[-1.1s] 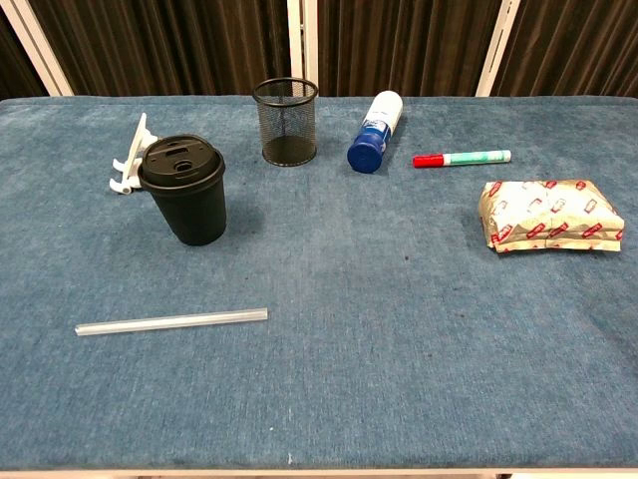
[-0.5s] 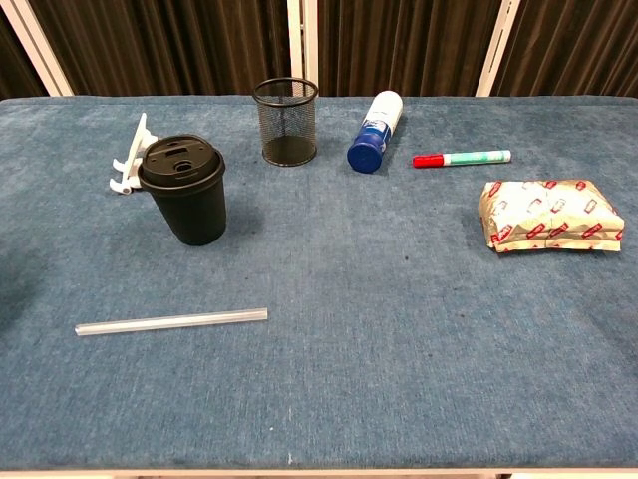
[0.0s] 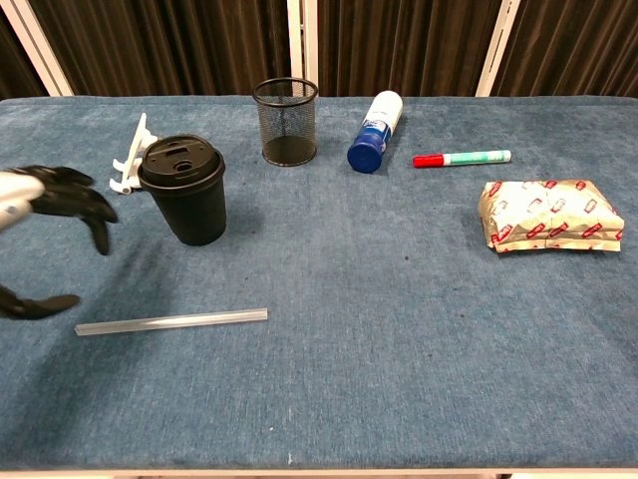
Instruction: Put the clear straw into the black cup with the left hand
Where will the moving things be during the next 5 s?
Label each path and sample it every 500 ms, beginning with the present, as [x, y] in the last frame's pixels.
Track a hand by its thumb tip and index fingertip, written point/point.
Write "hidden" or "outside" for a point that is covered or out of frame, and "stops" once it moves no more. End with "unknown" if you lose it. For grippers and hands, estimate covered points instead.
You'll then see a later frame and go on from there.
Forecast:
clear straw: [171, 321] [171, 321] [171, 321] [151, 304] [117, 276] [50, 104] [106, 21] [163, 36] [176, 60] [177, 93] [185, 151]
left hand: [78, 299]/[105, 252] [144, 330]/[167, 288] [179, 334]/[192, 305] [168, 315]/[174, 294] [134, 285]/[136, 266] [63, 106]/[54, 86] outside [168, 16]/[155, 13] [183, 46]/[168, 36] [177, 63]/[171, 52] [167, 74]/[183, 59]

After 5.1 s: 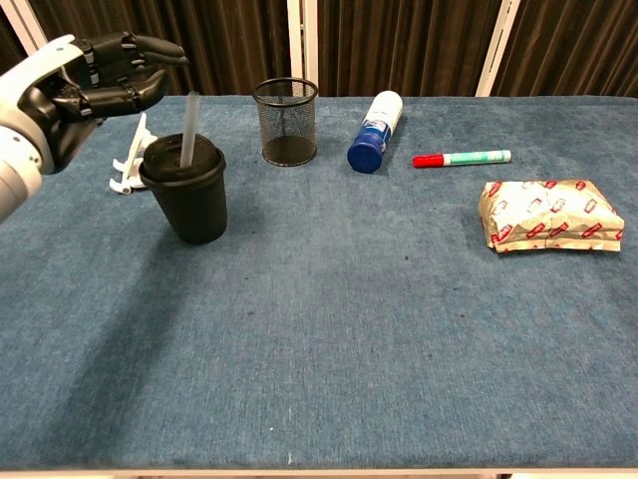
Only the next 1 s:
left hand: [164, 76]/[185, 60] [20, 80]/[39, 37] outside

